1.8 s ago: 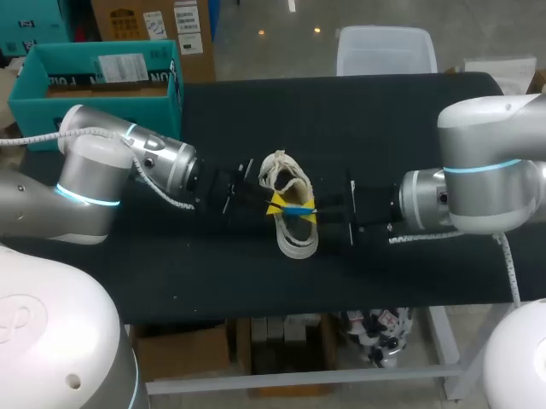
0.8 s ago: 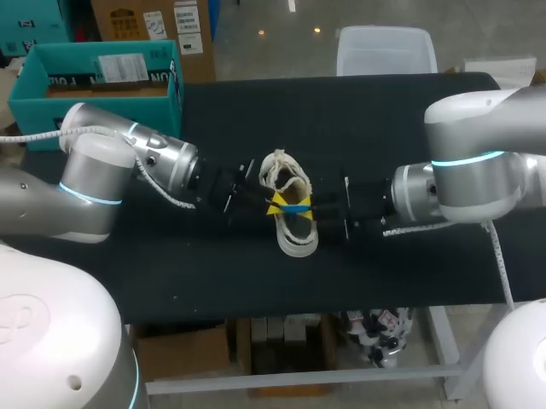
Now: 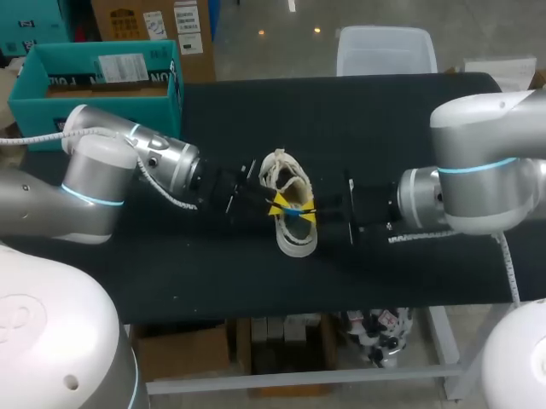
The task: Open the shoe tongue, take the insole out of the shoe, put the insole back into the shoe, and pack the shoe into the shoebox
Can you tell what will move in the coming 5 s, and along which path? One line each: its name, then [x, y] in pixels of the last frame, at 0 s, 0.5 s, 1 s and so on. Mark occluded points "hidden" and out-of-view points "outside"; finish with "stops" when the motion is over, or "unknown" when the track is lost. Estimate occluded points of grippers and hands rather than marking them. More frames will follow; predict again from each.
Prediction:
robot's left gripper: [283, 205] [284, 207] [285, 209] [270, 204] [252, 190] [244, 183] [239, 181] [230, 170] [238, 168] [236, 165] [220, 159]
robot's right gripper: [307, 215] [305, 216] [307, 216] [311, 223] [307, 224] [308, 228] [309, 225] [323, 204] [331, 197] [338, 202] [317, 223]

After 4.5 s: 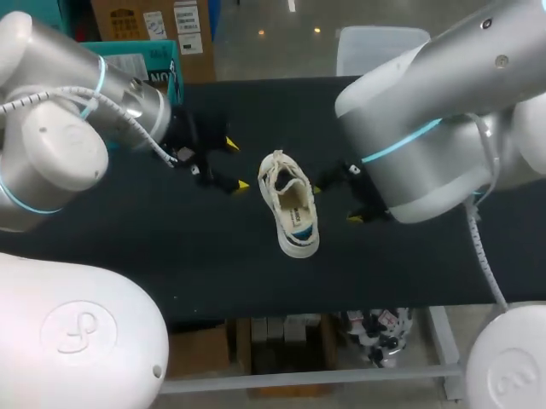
robot's left gripper: [236, 165] [220, 159] [209, 161] [203, 162] [203, 162] [219, 174] [245, 181] [261, 187] [272, 186] [272, 197] [272, 198]
robot's right gripper: [338, 202] [317, 223] [299, 227] [297, 229] [304, 227] [325, 207] [348, 189] [354, 180] [358, 171] [366, 160] [373, 155]

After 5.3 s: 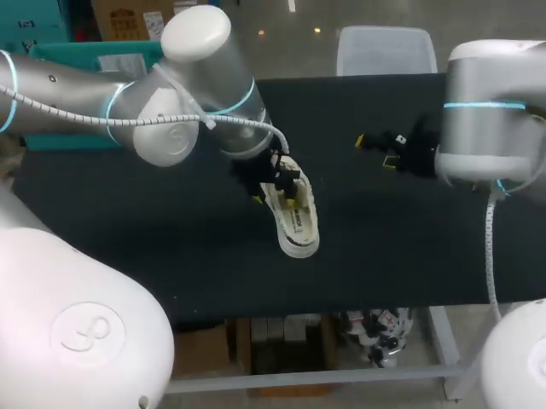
black and white canvas sneaker: [290, 203] [284, 194] [278, 186] [270, 171] [249, 152] [219, 133] [199, 119] [160, 95] [125, 80] [102, 70] [92, 67]
white insole with blue underside: [293, 213] [287, 203] [281, 193] [272, 178] [245, 160] [207, 141] [184, 127] [140, 103] [104, 88] [81, 79] [71, 75]
robot's left gripper: [275, 196] [277, 193] [267, 175] [258, 155] [243, 134] [205, 110] [198, 104] [143, 64] [106, 57] [82, 44] [74, 39]
robot's right gripper: [377, 153] [374, 151] [371, 144] [384, 130] [386, 131] [384, 131] [383, 132] [384, 119] [384, 113] [384, 112] [381, 119]

